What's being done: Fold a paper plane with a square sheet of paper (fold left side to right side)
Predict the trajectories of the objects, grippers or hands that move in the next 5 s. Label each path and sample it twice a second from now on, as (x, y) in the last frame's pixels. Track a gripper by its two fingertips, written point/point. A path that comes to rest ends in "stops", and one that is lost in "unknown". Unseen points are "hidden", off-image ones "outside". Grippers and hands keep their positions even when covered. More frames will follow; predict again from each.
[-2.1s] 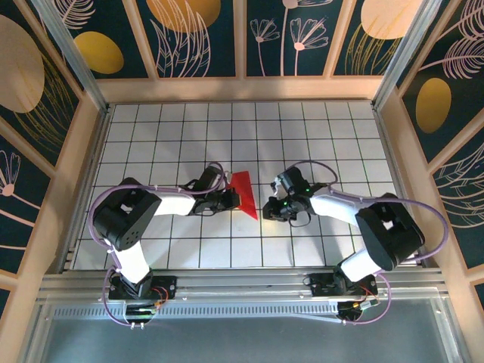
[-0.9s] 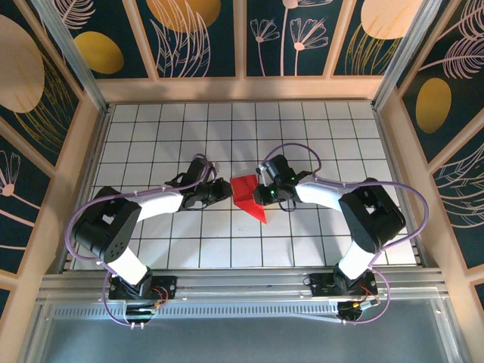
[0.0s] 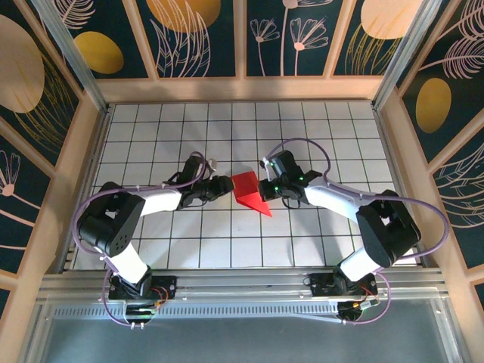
robot's left gripper: (227, 190)/(233, 186) (233, 189)/(238, 186) (237, 185)/(237, 185) (238, 185)/(238, 184) (238, 183)/(238, 183) (240, 180)/(240, 180) (240, 180)/(240, 180) (239, 181)/(239, 181) (230, 175)/(235, 172) (236, 186)/(242, 182) (235, 182)/(242, 179)
robot's right gripper: (261, 190)/(261, 190) (264, 189)/(264, 189) (266, 189)/(275, 187) (253, 205)/(266, 200) (253, 208)/(265, 203) (255, 207)/(266, 203) (258, 205)/(264, 202) (261, 202)/(262, 202) stops

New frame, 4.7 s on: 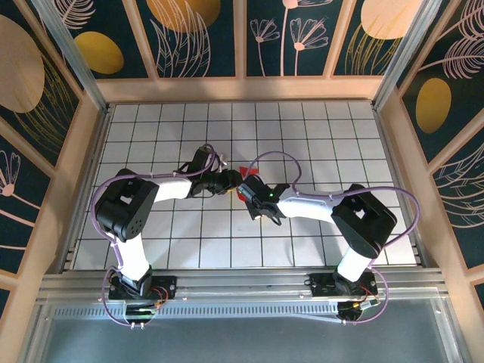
robot's left gripper: (238, 185)/(243, 182) (235, 179)/(242, 175) (239, 182)/(244, 179) (242, 179)/(242, 179) (242, 179)/(242, 179) (242, 178)/(242, 178) (242, 177)/(242, 177) (238, 177)/(241, 175) (215, 176)/(220, 172) (229, 198)/(234, 195) (236, 190)/(243, 186)

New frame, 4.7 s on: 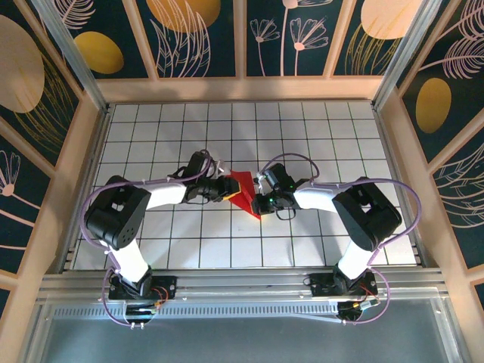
robot's left gripper: (234, 193)/(240, 190) (236, 190)/(243, 186) (236, 188)/(243, 184) (236, 188)/(243, 184) (236, 188)/(243, 184) (236, 188)/(243, 184) (236, 188)/(243, 184) (236, 187)/(243, 184) (236, 187)/(243, 184) (236, 187)/(244, 183) (240, 178)/(244, 176)
robot's right gripper: (253, 210)/(254, 210) (253, 210)/(254, 210) (253, 210)/(254, 210) (249, 210)/(255, 210) (253, 193)/(260, 193) (248, 196)/(253, 196) (252, 196)/(252, 196) stops

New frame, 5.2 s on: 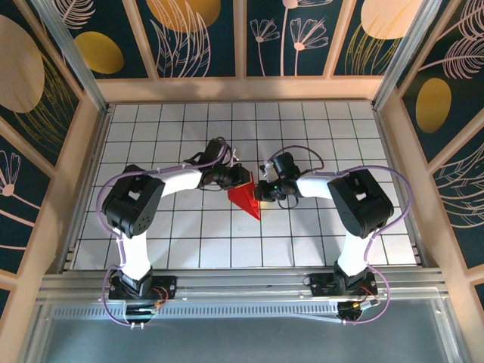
robot's left gripper: (248, 181)/(250, 180) (246, 187)/(247, 187) stops
robot's right gripper: (255, 197)/(255, 197) (255, 198)/(255, 198) (255, 197)/(255, 197) (251, 195)/(255, 196) (256, 193)/(256, 193) (252, 213)/(252, 213) (252, 215)/(252, 215) (251, 211)/(251, 211) (253, 214)/(253, 214) stops

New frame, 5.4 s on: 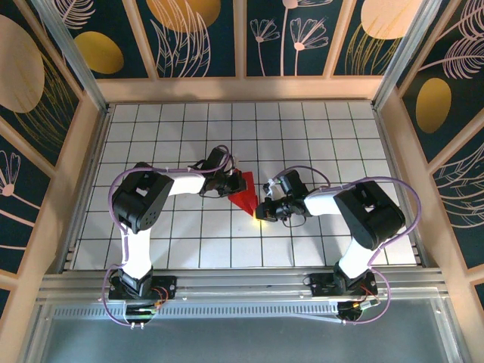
robot's right gripper: (254, 217)/(254, 217) (248, 202)/(248, 202) (250, 209)/(250, 210) (252, 213)/(252, 213) (247, 203)/(247, 203) (249, 208)/(249, 208) (250, 210)/(250, 210) (251, 213)/(251, 213) (252, 214)/(252, 215) stops

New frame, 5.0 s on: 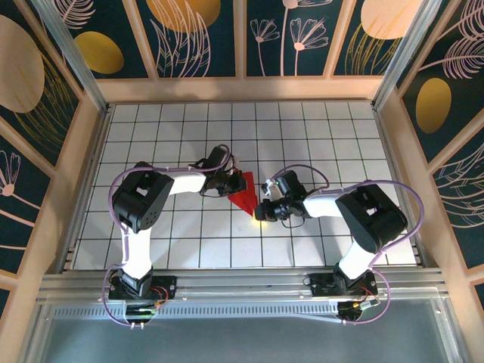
robot's left gripper: (244, 188)/(244, 188) (244, 188)/(244, 188) (244, 188)/(244, 188) (244, 188)/(244, 188) (244, 188)/(244, 188) (244, 179)/(244, 178) (247, 193)/(247, 193) (247, 194)/(247, 194) (246, 191)/(246, 191) (238, 177)/(238, 177) (227, 166)/(227, 166)
robot's right gripper: (254, 217)/(254, 217) (256, 220)/(256, 220) (256, 210)/(256, 210) (251, 206)/(251, 206) stops

